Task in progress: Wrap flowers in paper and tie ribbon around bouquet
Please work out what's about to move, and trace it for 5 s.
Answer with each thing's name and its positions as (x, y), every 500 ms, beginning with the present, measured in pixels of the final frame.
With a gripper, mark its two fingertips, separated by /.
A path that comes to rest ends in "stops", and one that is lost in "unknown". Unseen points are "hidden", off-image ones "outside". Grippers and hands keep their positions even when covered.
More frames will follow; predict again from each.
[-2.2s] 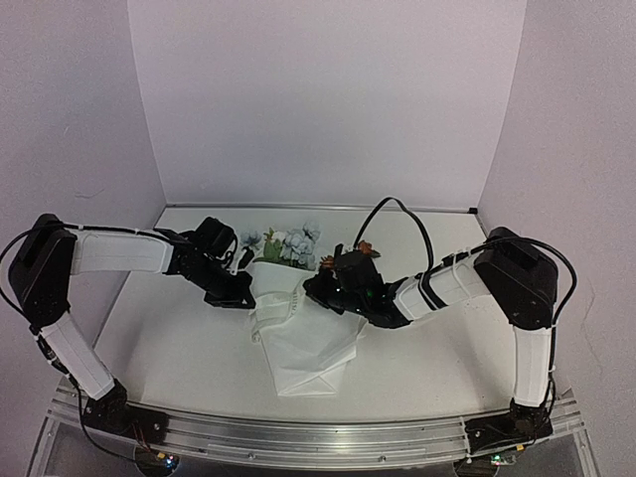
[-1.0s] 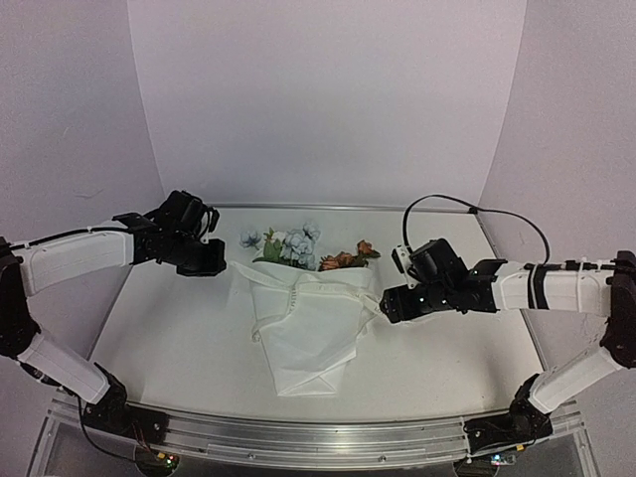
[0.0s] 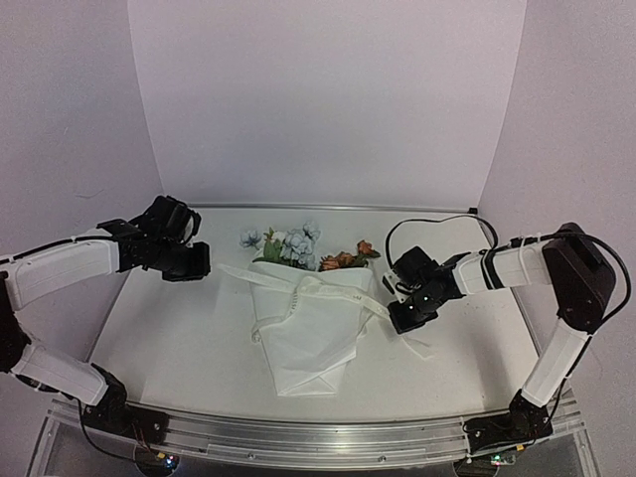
paper-wrapped flower bouquet: (307, 309) (307, 309) (307, 309) (307, 309) (307, 309) (307, 309) (306, 309) (305, 309) (301, 308) (297, 306) (290, 305)
cream printed ribbon: (318, 303) (320, 309) (322, 315) (324, 320) (327, 320) (331, 320) (333, 320) (335, 320) (334, 319) (330, 322) (327, 322)
left gripper: (210, 269)/(208, 272) (196, 278)/(194, 281) (182, 287)/(181, 290) (169, 295)/(169, 298) (203, 300)/(202, 315) (237, 305)/(235, 331) (247, 307)/(244, 329) (244, 308)/(242, 317) (234, 307)/(233, 310) (218, 314)/(217, 317) (205, 314)/(204, 317)
right gripper: (396, 329)/(399, 333) (411, 332)/(416, 335) (427, 336)/(432, 338) (442, 339)/(447, 340) (441, 336)/(445, 338) (439, 334)/(444, 336) (439, 331)/(444, 333) (439, 327)/(444, 329) (439, 329)/(444, 330) (442, 346)/(447, 347) (435, 340)/(440, 341)

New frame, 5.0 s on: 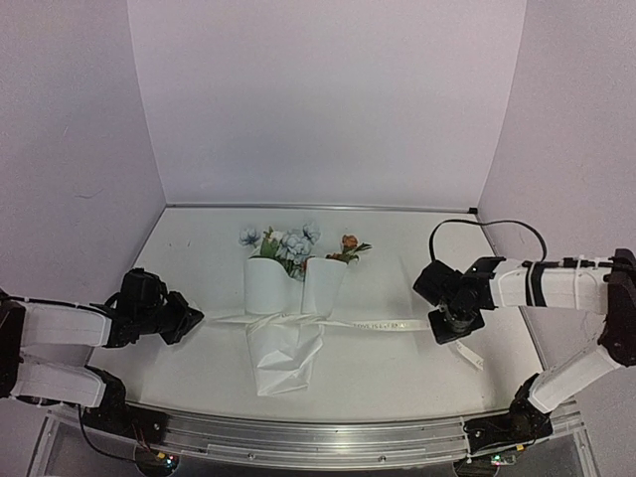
cream printed ribbon: (327, 322) (321, 324) (321, 325) (318, 326) (316, 327) (314, 326) (311, 325) stops
left gripper: (204, 315)/(203, 318) (218, 305)/(217, 308) (226, 301)/(225, 304) (226, 300)/(225, 302) (227, 298)/(226, 301) (235, 296)/(234, 299) (242, 294)/(241, 297) (245, 294)/(244, 297) (241, 296)/(241, 299) (225, 301)/(225, 304) (193, 314)/(193, 317)
right gripper: (437, 342)/(442, 343) (410, 321)/(415, 322) (368, 322)/(378, 330) (356, 322)/(362, 331) (345, 322)/(347, 332) (344, 320)/(346, 328) (344, 318)/(346, 323) (343, 316)/(345, 320) (340, 314)/(342, 318) (357, 319)/(359, 322) (398, 332)/(400, 335)

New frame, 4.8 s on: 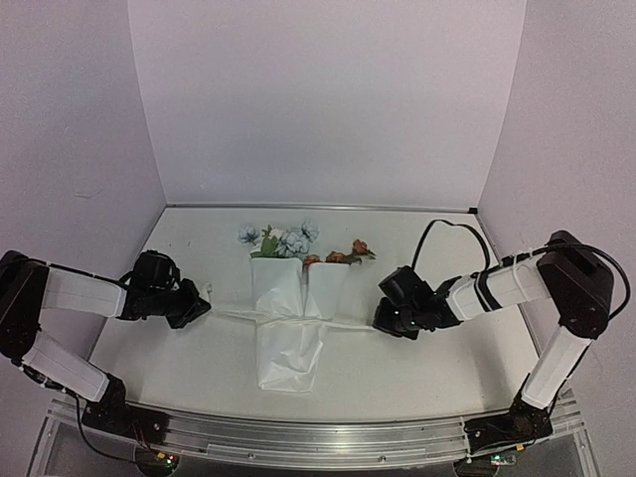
paper-wrapped flower bouquet: (293, 303) (296, 301) (295, 306) (286, 300) (276, 296) (268, 297) (269, 297) (271, 297) (281, 298) (292, 300) (302, 301)
cream printed ribbon: (308, 320) (311, 334) (314, 341) (303, 336) (295, 333) (296, 336) (301, 337) (306, 338) (315, 339) (324, 340) (333, 341)
left gripper: (211, 305)/(211, 308) (175, 325)/(174, 328) (168, 326)/(167, 329) (162, 307)/(162, 310) (155, 300)/(154, 303) (158, 267)/(146, 287) (202, 271)/(190, 287) (252, 281)/(241, 289) (247, 290)/(228, 298) (239, 299)/(210, 307) (230, 308)/(192, 316)
right gripper: (373, 324)/(375, 327) (432, 338)/(434, 341) (451, 340)/(452, 343) (441, 345)/(443, 348) (438, 342)/(440, 345) (424, 337)/(432, 344) (390, 327)/(401, 334) (353, 316)/(366, 323) (357, 323)/(373, 331) (364, 331)/(382, 340) (371, 339)/(392, 349)

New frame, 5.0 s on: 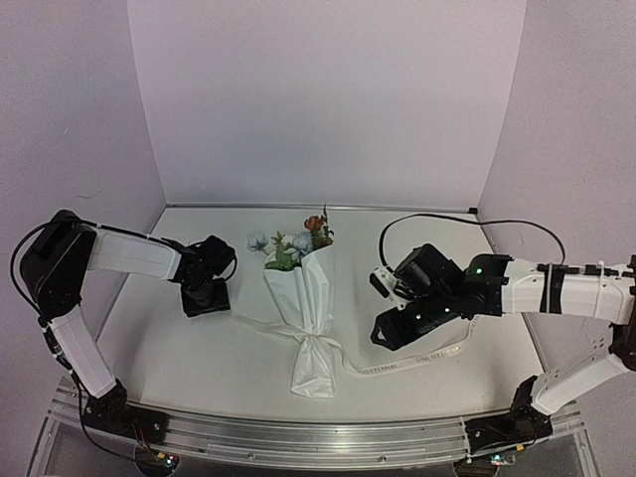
left gripper: (230, 309)/(191, 317) (238, 312)/(196, 318) (230, 312)/(216, 315) (235, 318)/(231, 321) (245, 304)/(243, 307) (246, 294)/(245, 297) (253, 294)/(252, 298) (275, 305)/(274, 308) (297, 316)/(296, 319) (311, 322)/(310, 326) (314, 322)/(313, 325)
right gripper: (372, 340)/(393, 350) (372, 343)/(393, 353) (370, 341)/(391, 352) (327, 335)/(351, 346) (282, 329)/(308, 339) (254, 323)/(282, 339) (253, 323)/(282, 343) (282, 328)/(309, 350) (311, 333)/(336, 357) (332, 340)/(355, 364) (341, 350)/(362, 371)

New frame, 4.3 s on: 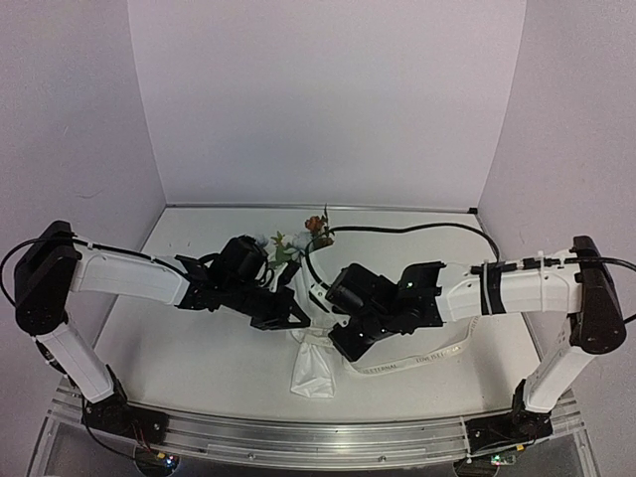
right gripper: (329, 336)/(352, 362) (337, 346)/(359, 368) (346, 356)/(367, 374) (352, 366)/(371, 381) (348, 374)/(365, 387) (364, 368)/(369, 373) (361, 339)/(374, 348) (340, 347)/(358, 356) (330, 343)/(341, 349) (335, 338)/(337, 342) (345, 339)/(347, 343)

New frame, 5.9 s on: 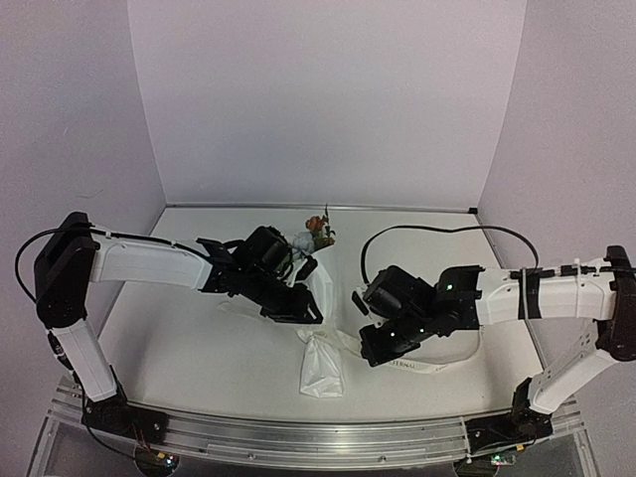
cream printed ribbon: (350, 343) (350, 345) (350, 345) (350, 345) (350, 345) (350, 345) (343, 339) (334, 331) (329, 328) (326, 327) (324, 326)
left gripper: (323, 320)/(321, 323) (323, 324)/(321, 327) (322, 325)/(320, 329) (322, 325)/(320, 329) (323, 325)/(321, 329) (324, 325)/(322, 329) (328, 307)/(325, 311) (315, 267)/(311, 273) (309, 254)/(308, 266) (306, 248)/(309, 269) (305, 243)/(310, 270)
right gripper: (362, 355)/(371, 367) (362, 364)/(370, 375) (368, 366)/(376, 376) (427, 361)/(450, 368) (454, 361)/(472, 366) (473, 364)/(478, 366) (433, 312)/(436, 315) (368, 257)/(370, 260) (339, 251)/(342, 255) (321, 258)/(324, 262) (309, 262)/(312, 267)

